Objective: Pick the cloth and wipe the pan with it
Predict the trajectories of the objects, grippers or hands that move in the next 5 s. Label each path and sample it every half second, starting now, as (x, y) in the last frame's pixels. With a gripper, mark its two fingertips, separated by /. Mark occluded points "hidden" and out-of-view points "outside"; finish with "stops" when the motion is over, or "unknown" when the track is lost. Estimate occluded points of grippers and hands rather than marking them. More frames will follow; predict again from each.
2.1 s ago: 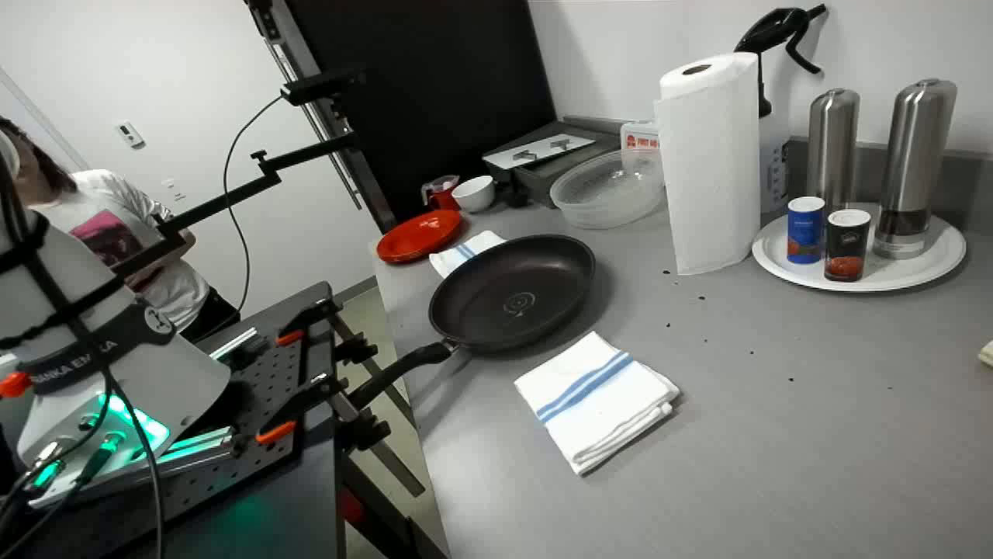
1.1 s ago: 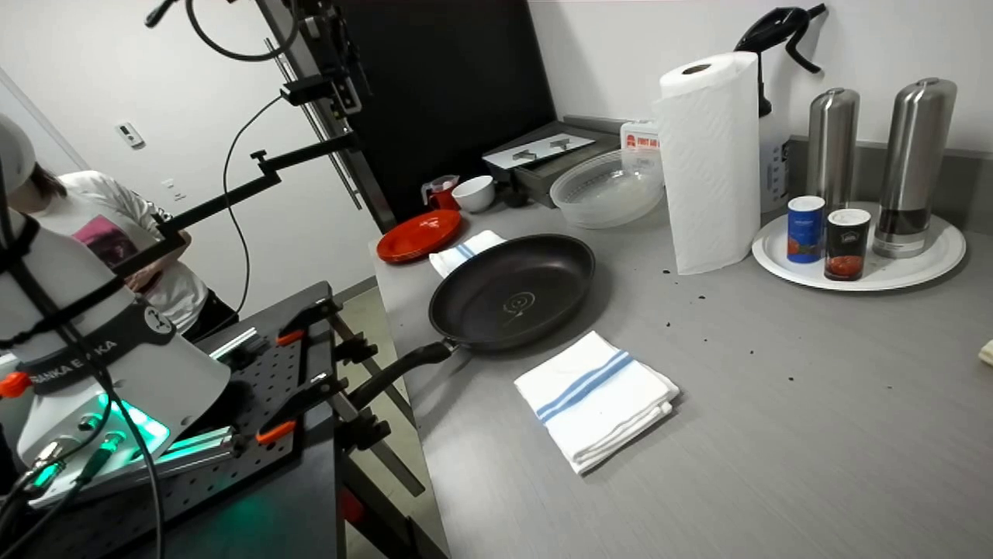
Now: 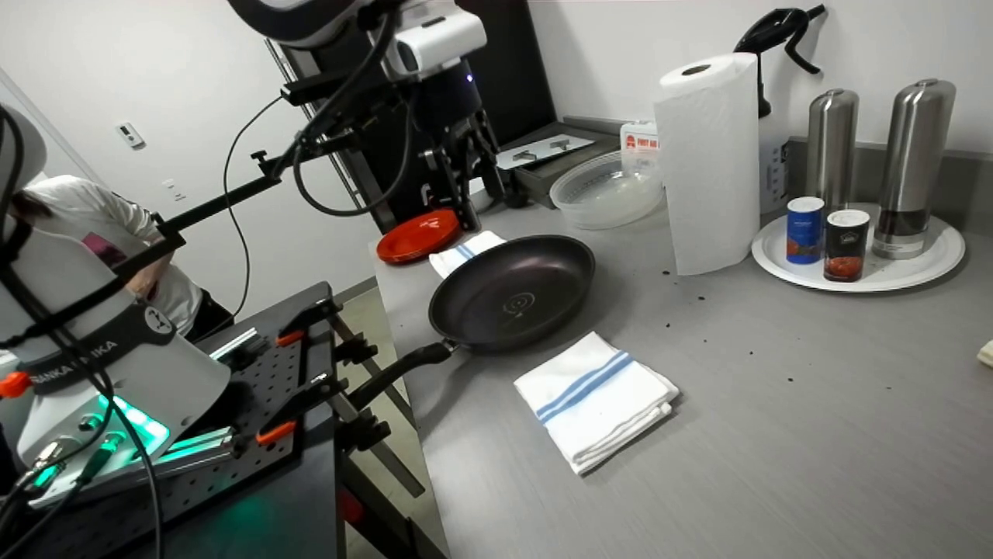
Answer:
gripper: (478, 232)/(500, 198) (507, 292)/(533, 253) (522, 335)/(549, 296) (522, 379)/(553, 339) (523, 402)/(557, 362) (527, 403)/(560, 363) (527, 403)/(560, 363) (544, 383)/(569, 343) (566, 389)/(589, 346) (565, 410)/(590, 366) (571, 412)/(590, 377)

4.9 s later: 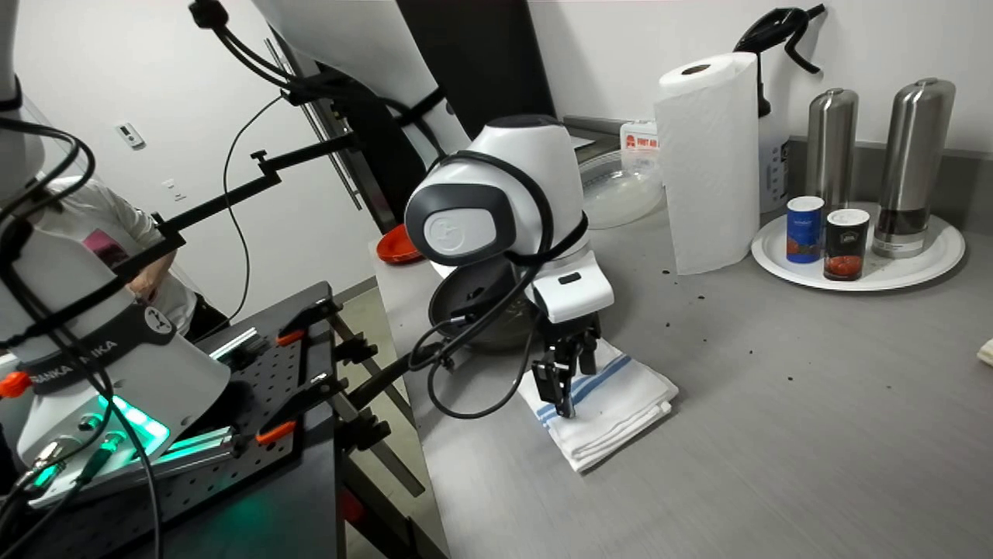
white cloth with blue stripes: (597, 399) (599, 396) (599, 394) (601, 396) (603, 397) (602, 395) (602, 373) (601, 332) (584, 292) (535, 276) (537, 271)
gripper: (569, 414)/(589, 376) (581, 402)/(588, 389) (583, 400)/(587, 392) (577, 410)/(591, 384) (584, 403)/(588, 395) (585, 399)/(587, 395) (585, 372)/(587, 368) (591, 323)/(592, 319) (570, 284)/(571, 279) (524, 271)/(525, 268) (525, 268)/(526, 265)

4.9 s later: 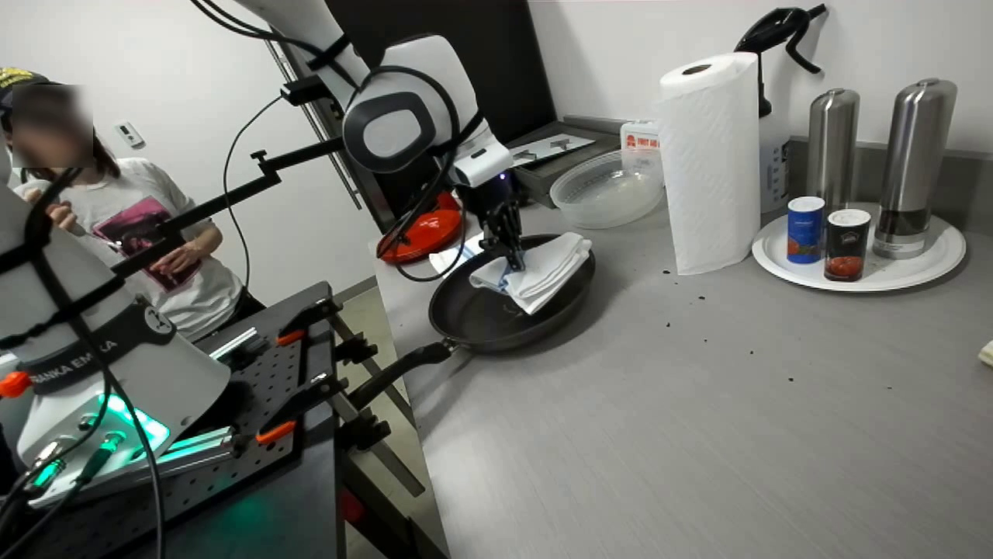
white cloth with blue stripes: (532, 270) (564, 275) (574, 283) (570, 284) (564, 286) (557, 290) (547, 290) (533, 288) (516, 285) (503, 282) (503, 276)
gripper: (521, 268)/(522, 265) (553, 277)/(554, 274) (565, 295)/(566, 292) (569, 300)/(570, 297) (566, 309)/(567, 306) (561, 310)/(562, 307) (545, 300)/(546, 298) (527, 294)/(528, 291) (503, 290)/(505, 288) (493, 288)/(495, 286) (493, 278)/(495, 275)

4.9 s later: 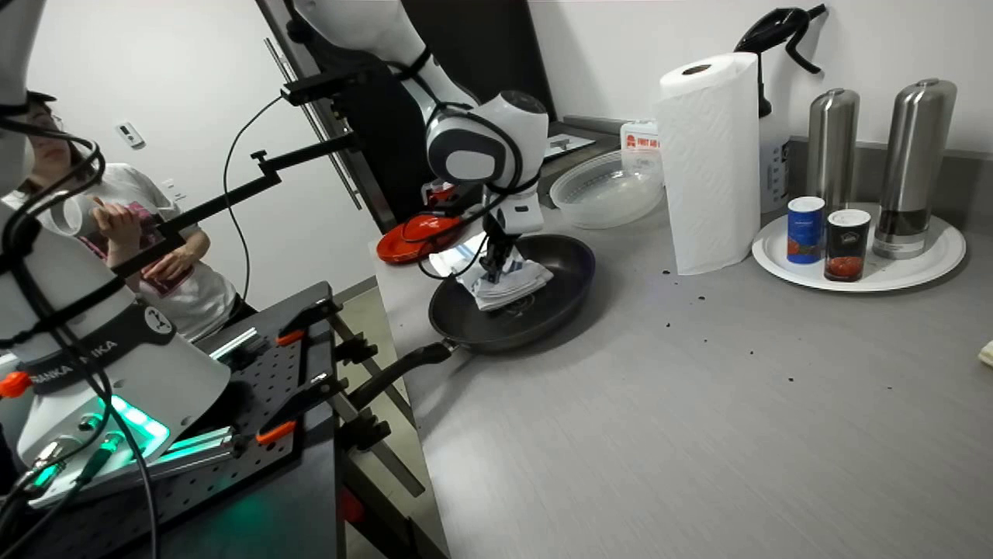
white cloth with blue stripes: (504, 279) (497, 256) (533, 241) (595, 241) (650, 257) (667, 301) (672, 341) (674, 374) (669, 379) (663, 384) (661, 387)
gripper: (494, 281)/(496, 279) (488, 252)/(490, 249) (519, 234)/(520, 231) (582, 236)/(583, 232) (637, 250)/(639, 247) (649, 294)/(652, 290) (657, 343)/(661, 339) (651, 364)/(653, 359) (647, 369)/(648, 364) (645, 375)/(643, 354) (643, 382)/(636, 339)

